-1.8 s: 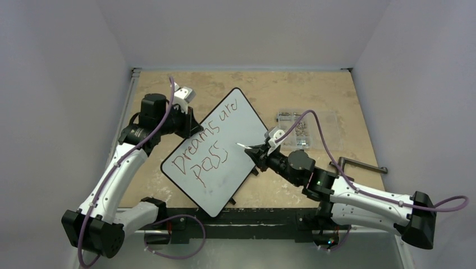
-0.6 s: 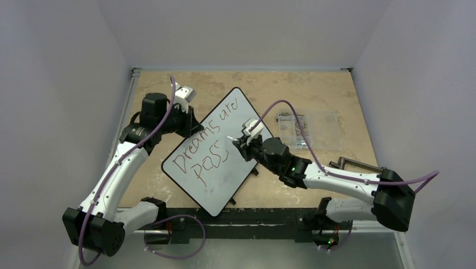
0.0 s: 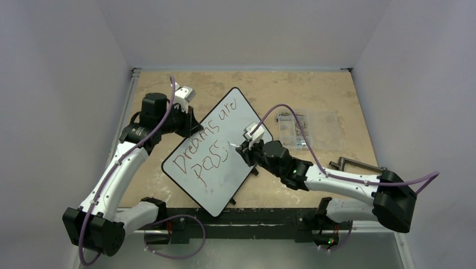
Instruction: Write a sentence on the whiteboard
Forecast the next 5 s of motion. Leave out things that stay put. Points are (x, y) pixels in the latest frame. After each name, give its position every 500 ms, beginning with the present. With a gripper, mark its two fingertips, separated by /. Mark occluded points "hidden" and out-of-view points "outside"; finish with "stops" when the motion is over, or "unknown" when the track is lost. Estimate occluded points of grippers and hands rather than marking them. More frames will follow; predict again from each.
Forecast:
white marker pen: (238, 146) (245, 155) (240, 146) (234, 138) (235, 135) (237, 132) (236, 132) (241, 140) (242, 142) (242, 142) (239, 136)
robot's right gripper: (237, 147)/(238, 146) (244, 155)/(245, 154) (231, 142)/(232, 140) (232, 138)/(234, 137) (234, 135)/(235, 134) (235, 131)/(237, 130) (235, 132)/(236, 131) (239, 139)/(240, 138) (243, 146)/(244, 146) (242, 144)/(243, 144) (237, 135)/(238, 134)

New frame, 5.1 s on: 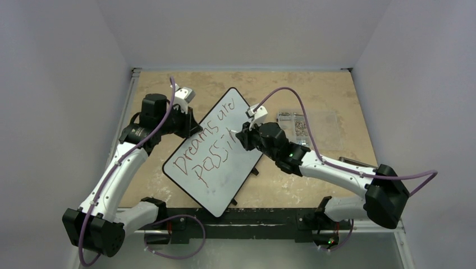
white marker pen: (239, 134) (245, 134) (245, 138) (245, 142) (245, 133) (246, 123) (246, 119) (245, 123) (247, 128) (250, 132) (252, 129)
robot's right gripper: (237, 133)/(239, 133) (243, 135)/(245, 135) (242, 142)/(244, 141) (242, 143)/(244, 142) (243, 129)/(244, 128) (244, 118)/(245, 118) (244, 120)/(245, 119) (243, 122)/(244, 121) (246, 130)/(247, 129) (248, 134)/(249, 133) (251, 130)/(252, 129)

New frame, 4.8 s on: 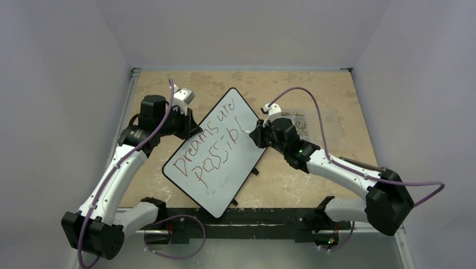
white marker pen: (252, 133) (251, 120) (251, 122) (251, 123) (251, 123) (250, 121) (251, 124) (252, 127) (254, 127) (255, 123) (260, 118)
robot's right gripper: (251, 134)/(252, 133) (249, 121)/(251, 120) (250, 121)/(251, 121) (249, 125)/(251, 124) (251, 123)/(253, 123) (249, 122)/(250, 122) (247, 122)/(248, 122) (249, 128)/(251, 128) (253, 130)/(255, 130) (253, 122)/(254, 121) (258, 116)/(260, 116)

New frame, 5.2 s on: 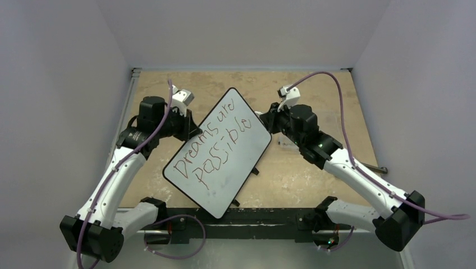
whiteboard: (220, 153) (219, 154) (219, 155) (218, 157) (217, 158) (216, 158) (216, 158) (216, 158) (216, 158) (221, 158) (233, 158)
white marker pen: (263, 116) (266, 125) (266, 134) (264, 137) (264, 137) (264, 137) (265, 137) (265, 137) (267, 135) (269, 132) (269, 132)
robot's left gripper: (199, 129)/(201, 130) (199, 131)/(201, 131) (198, 132)/(199, 133) (194, 133)/(197, 134) (190, 134)/(195, 136) (188, 134)/(197, 138) (185, 134)/(200, 140) (184, 147)/(203, 150) (194, 150)/(210, 148) (206, 145)/(216, 141) (214, 145)/(222, 141)
robot's right gripper: (261, 115)/(263, 115) (267, 124)/(268, 123) (265, 136)/(267, 136) (263, 138)/(265, 137) (263, 137)/(264, 137) (263, 138)/(265, 137) (264, 138)/(265, 137) (265, 138)/(266, 138) (266, 134)/(268, 134) stops

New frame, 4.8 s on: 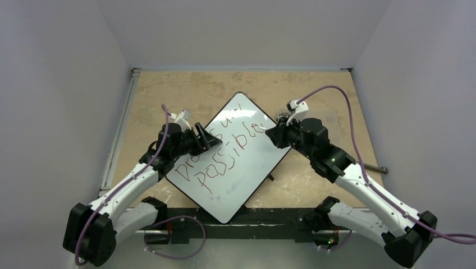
whiteboard: (231, 158) (236, 157) (237, 153) (237, 157) (237, 160) (238, 161) stops
white marker pen: (269, 132) (271, 132) (271, 131) (271, 131) (272, 131) (272, 131) (272, 131) (269, 131) (266, 131) (271, 130) (281, 130)
robot's left gripper: (212, 145)/(220, 141) (218, 145)/(226, 139) (220, 140)/(232, 130) (216, 144)/(230, 133) (211, 136)/(226, 128) (211, 131)/(228, 124) (192, 122)/(212, 119) (179, 120)/(201, 122) (182, 121)/(203, 125) (178, 125)/(200, 130) (185, 127)/(205, 135)
robot's right gripper: (267, 131)/(269, 130) (269, 131)/(271, 131) (271, 131)/(272, 130) (271, 131)/(273, 130) (271, 131)/(272, 130) (271, 130)/(273, 130) (271, 131)/(273, 130) (269, 131)/(270, 131) (265, 131)/(267, 131) (270, 132)/(272, 132) (280, 135)/(281, 136)

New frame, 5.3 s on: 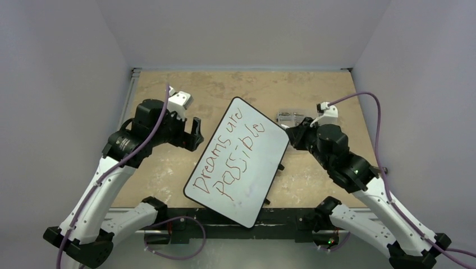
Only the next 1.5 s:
robot's left gripper: (181, 128)/(203, 138) (158, 129)/(184, 135) (155, 133)/(182, 136) (186, 135)/(206, 142)
robot's right gripper: (288, 129)/(289, 129) (299, 143)/(300, 143) (304, 151)/(305, 151) (301, 147)/(303, 148)

